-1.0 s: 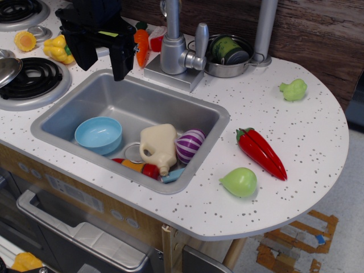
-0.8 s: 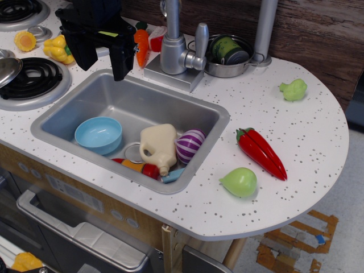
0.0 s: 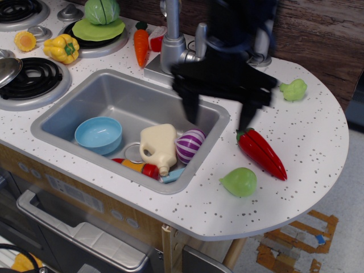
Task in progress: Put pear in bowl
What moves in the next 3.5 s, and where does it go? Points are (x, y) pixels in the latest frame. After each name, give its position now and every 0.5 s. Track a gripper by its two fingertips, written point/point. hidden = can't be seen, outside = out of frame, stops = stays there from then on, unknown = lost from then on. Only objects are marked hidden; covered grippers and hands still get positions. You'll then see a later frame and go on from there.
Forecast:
green toy pear: (239, 182) (239, 182) (239, 182) (225, 179) (223, 177) (176, 136) (129, 95) (104, 125)
black robot gripper: (193, 123)/(242, 130) (226, 174)/(274, 178) (216, 189)/(261, 192) (204, 189)/(248, 189) (205, 188)/(241, 188) (162, 147)/(194, 149) (118, 105)/(146, 111) (91, 103)/(118, 109)

